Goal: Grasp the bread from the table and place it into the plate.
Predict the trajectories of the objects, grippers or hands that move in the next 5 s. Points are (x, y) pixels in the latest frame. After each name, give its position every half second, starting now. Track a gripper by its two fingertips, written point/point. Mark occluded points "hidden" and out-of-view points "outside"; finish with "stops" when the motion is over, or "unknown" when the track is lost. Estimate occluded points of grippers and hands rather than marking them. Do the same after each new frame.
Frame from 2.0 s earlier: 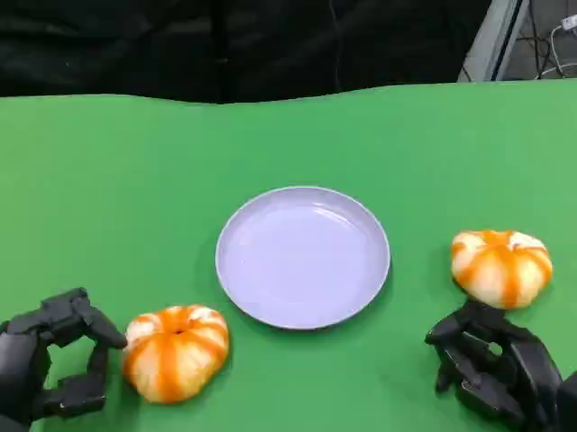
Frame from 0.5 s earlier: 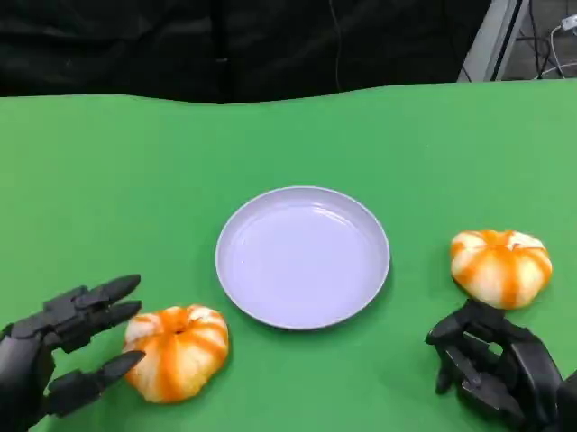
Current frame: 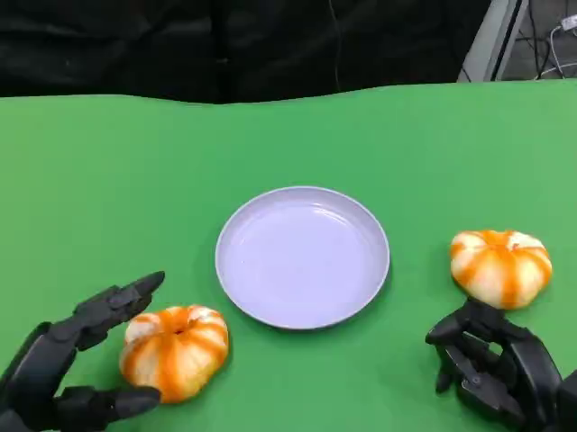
orange and white striped bread: (175, 353) (174, 352) (171, 350) (172, 351) (170, 353) (170, 351) (171, 346) (171, 332) (174, 306) (189, 286) (213, 269)
left gripper: (160, 394)/(164, 274) (179, 413)/(192, 302) (188, 400)/(199, 309) (189, 397)/(202, 314) (178, 396)/(204, 319) (177, 391)/(203, 322) (176, 385)/(201, 322) (177, 372)/(200, 309) (179, 349)/(202, 286) (194, 331)/(217, 271) (216, 314)/(241, 260)

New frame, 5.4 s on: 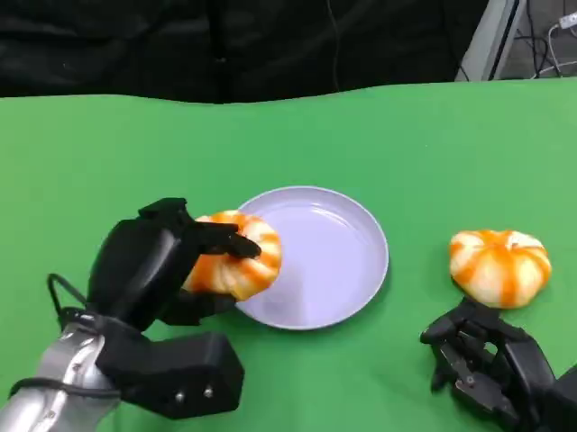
orange and white striped bread: (232, 256) (266, 246) (280, 251) (289, 260) (298, 268) stops
left gripper: (234, 301)/(260, 252) (269, 286)/(291, 240) (284, 284)/(308, 237) (294, 285)/(320, 237) (305, 286)/(333, 237) (308, 268)/(326, 200) (303, 247)/(313, 166) (263, 231)/(272, 152) (224, 256)/(220, 193) (185, 281)/(169, 233) (151, 301)/(134, 267)
right gripper: (443, 347)/(421, 338) (440, 347)/(418, 338) (437, 348)/(415, 339) (435, 348)/(413, 339) (433, 348)/(410, 339) (432, 349)/(410, 340) (432, 349)/(409, 340) (432, 349)/(410, 340) (434, 350)/(411, 341) stops

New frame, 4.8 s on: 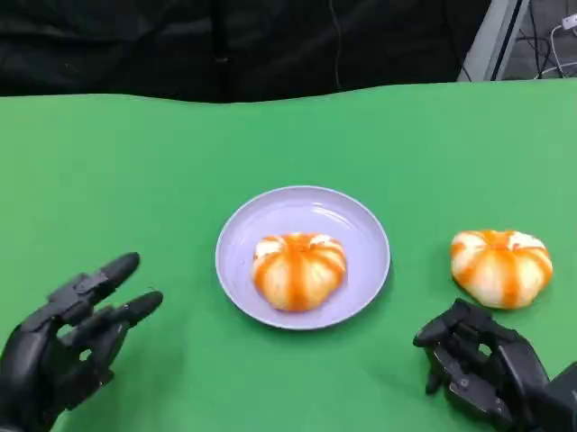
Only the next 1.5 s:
left gripper: (161, 296)/(138, 257) (134, 309)/(128, 282) (107, 322)/(117, 306) (86, 333)/(109, 326)

